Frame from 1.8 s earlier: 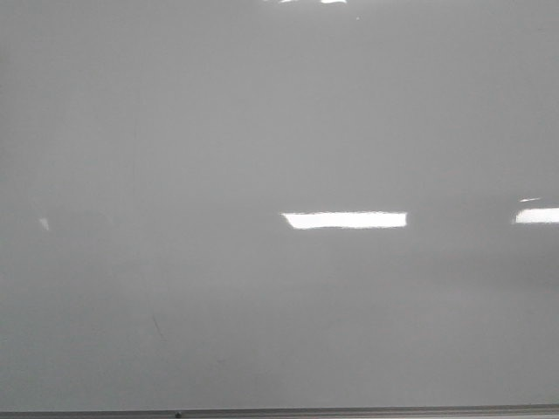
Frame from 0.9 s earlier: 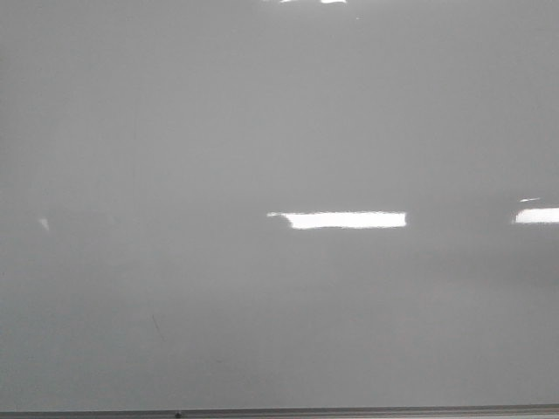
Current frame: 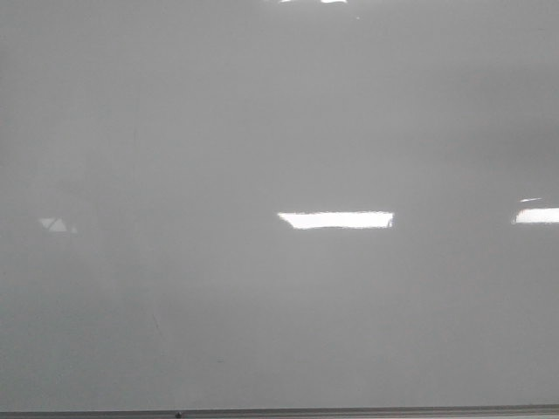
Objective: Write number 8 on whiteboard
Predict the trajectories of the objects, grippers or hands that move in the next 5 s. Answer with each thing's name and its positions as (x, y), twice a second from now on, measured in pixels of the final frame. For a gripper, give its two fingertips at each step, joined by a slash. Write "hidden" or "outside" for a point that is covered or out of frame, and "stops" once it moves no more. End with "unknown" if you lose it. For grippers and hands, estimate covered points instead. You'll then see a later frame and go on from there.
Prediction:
marker with taped red ball: hidden hidden hidden hidden hidden hidden hidden hidden hidden (165, 63) (230, 85)
left gripper: outside outside outside outside outside outside outside outside outside (126, 145)/(117, 124) (175, 183)/(164, 157)

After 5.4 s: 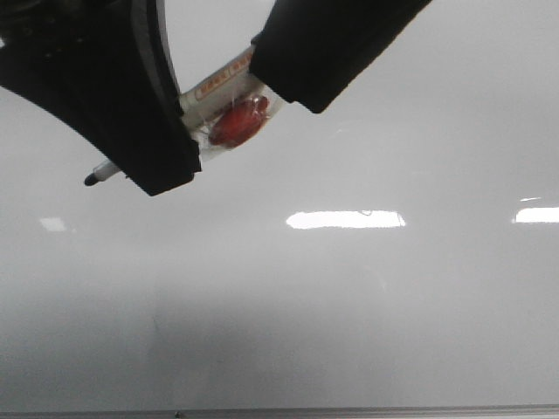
marker with taped red ball: (230, 85) (252, 81) (374, 59) (486, 2) (434, 20) (407, 83) (409, 96) (395, 42) (445, 38) (491, 48) (490, 49)
left gripper: (175, 183)/(164, 157) (153, 160)/(139, 137) (66, 79)/(42, 66) outside outside outside outside outside outside (324, 67)/(287, 55) (415, 89)/(377, 81)
right gripper: (286, 96)/(271, 61) (308, 90)/(292, 56) (400, 77)/(384, 44) outside (470, 34)/(460, 15) (435, 110)/(430, 85) (431, 135)/(431, 106) (420, 88)/(420, 58) (496, 94)/(496, 51) (557, 108)/(557, 57) (557, 109)/(557, 58)

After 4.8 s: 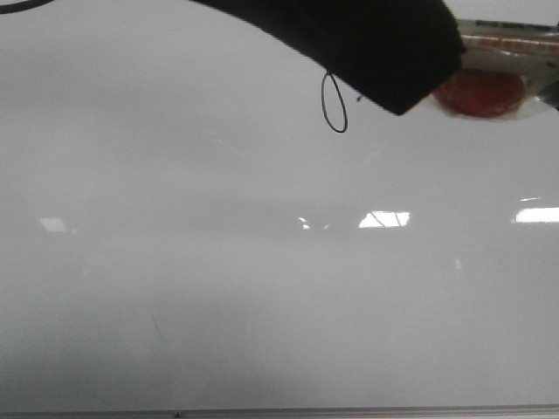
marker with taped red ball: (491, 48) (484, 52) (230, 81) (33, 70) hidden hidden hidden hidden hidden hidden hidden
left gripper: (424, 94)/(384, 82) (400, 82)/(363, 79) (193, 90)/(167, 88) (10, 70)/(0, 68) outside outside outside outside outside outside outside

